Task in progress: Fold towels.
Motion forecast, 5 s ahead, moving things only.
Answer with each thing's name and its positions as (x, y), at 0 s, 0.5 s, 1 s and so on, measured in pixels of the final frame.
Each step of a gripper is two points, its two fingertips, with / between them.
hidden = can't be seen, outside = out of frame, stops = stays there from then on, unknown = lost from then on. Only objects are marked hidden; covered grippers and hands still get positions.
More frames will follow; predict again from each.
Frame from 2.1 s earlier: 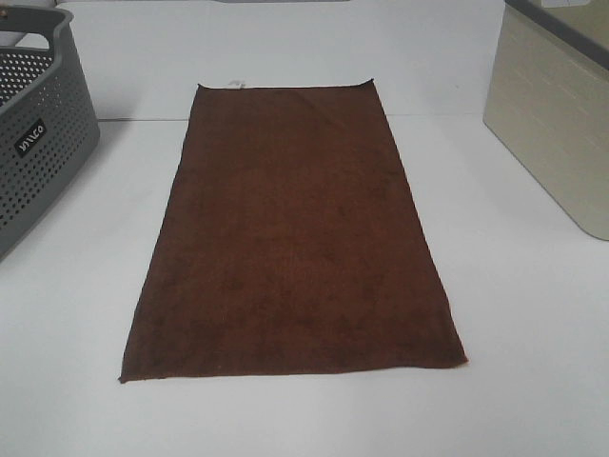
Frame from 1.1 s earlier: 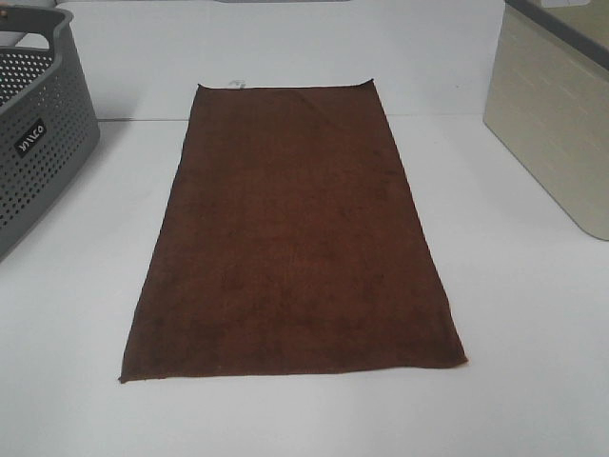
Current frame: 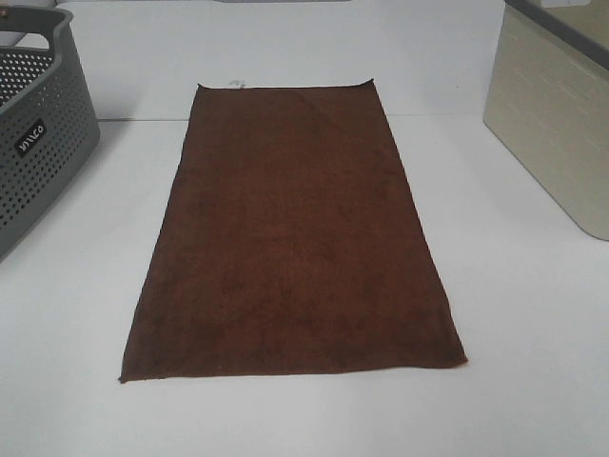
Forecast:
brown towel: (290, 234) (290, 234) (290, 234) (290, 234) (290, 234) (290, 234) (290, 234) (290, 234) (294, 234) (293, 234) (292, 270)
left gripper: outside outside outside outside outside (79, 274)/(27, 302) (134, 298)/(92, 323) (181, 301)/(146, 323) (195, 302)/(192, 308) (182, 293)/(179, 299) (154, 349)/(150, 358)
right gripper: outside outside outside outside outside (508, 264)/(595, 281) (452, 291)/(523, 312) (402, 303)/(461, 315) (409, 300)/(413, 306) (424, 286)/(427, 291) (446, 323)/(450, 331)

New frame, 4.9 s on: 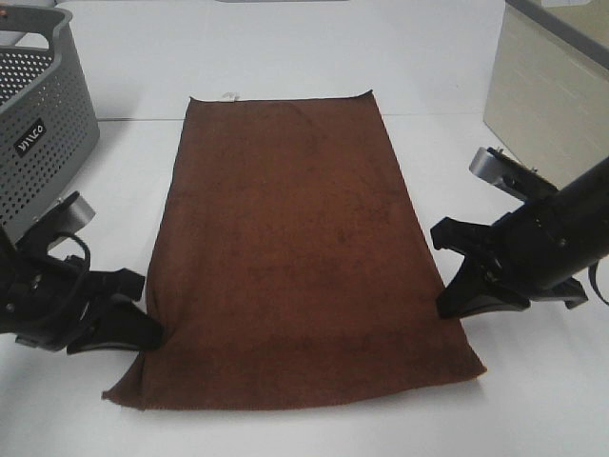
brown towel: (292, 260) (291, 297) (282, 238) (281, 196) (280, 176) (280, 178) stops
left gripper: (162, 333)/(158, 342) (133, 391)/(129, 401) (152, 264)/(148, 271) (177, 149)/(172, 154) (187, 108)/(182, 113) (202, 109)/(165, 122) (216, 120)/(158, 138) (208, 147)/(142, 168) (188, 173)/(118, 191) (191, 196)/(124, 215) (184, 207)/(160, 214)
right gripper: (439, 306)/(442, 312) (466, 372)/(471, 381) (424, 240)/(428, 246) (396, 132)/(400, 137) (384, 105)/(388, 110) (368, 110)/(400, 115) (364, 116)/(412, 123) (368, 109)/(423, 123) (378, 156)/(437, 179) (374, 185)/(430, 200) (381, 203)/(403, 208)

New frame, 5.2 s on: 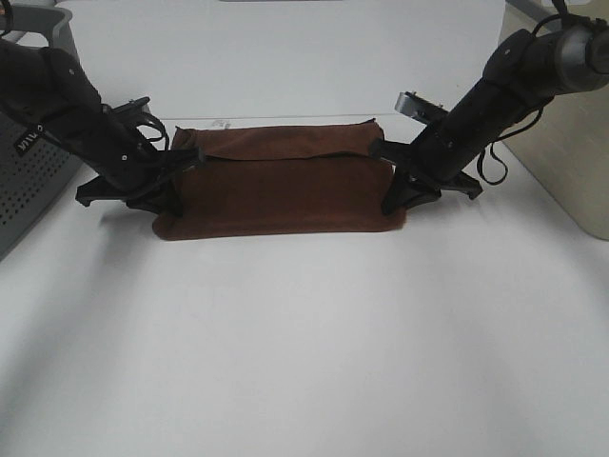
brown towel: (280, 181) (282, 209) (283, 207) (279, 197) (277, 192) (277, 193) (255, 190) (235, 179) (259, 174) (279, 180) (282, 182)
left gripper: (181, 210)/(175, 213) (166, 239)/(160, 242) (161, 213)/(156, 217) (165, 182)/(160, 186) (173, 171)/(159, 177) (182, 177)/(153, 187) (163, 165)/(140, 173) (161, 120)/(155, 123) (259, 102)/(240, 110) (329, 103)/(288, 121) (294, 55)/(242, 78)
right gripper: (384, 209)/(391, 210) (408, 235)/(413, 237) (415, 213)/(420, 216) (402, 191)/(407, 194) (389, 176)/(407, 181) (382, 168)/(423, 176) (378, 166)/(431, 176) (379, 164)/(432, 175) (383, 142)/(438, 155) (374, 115)/(429, 134) (314, 107)/(359, 136)

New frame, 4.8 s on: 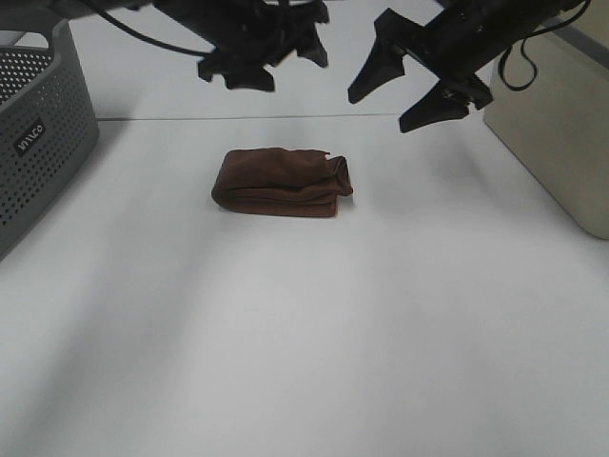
left gripper: (324, 65)/(272, 88) (249, 41)/(197, 64) (239, 38)/(185, 56) (235, 37)/(180, 52) outside outside outside outside outside outside outside
right gripper: (352, 99)/(402, 128) (256, 118)/(295, 150) (265, 125)/(307, 156) (308, 118)/(360, 143) (403, 84)/(476, 97) (547, 165)/(578, 178) outside outside outside outside outside

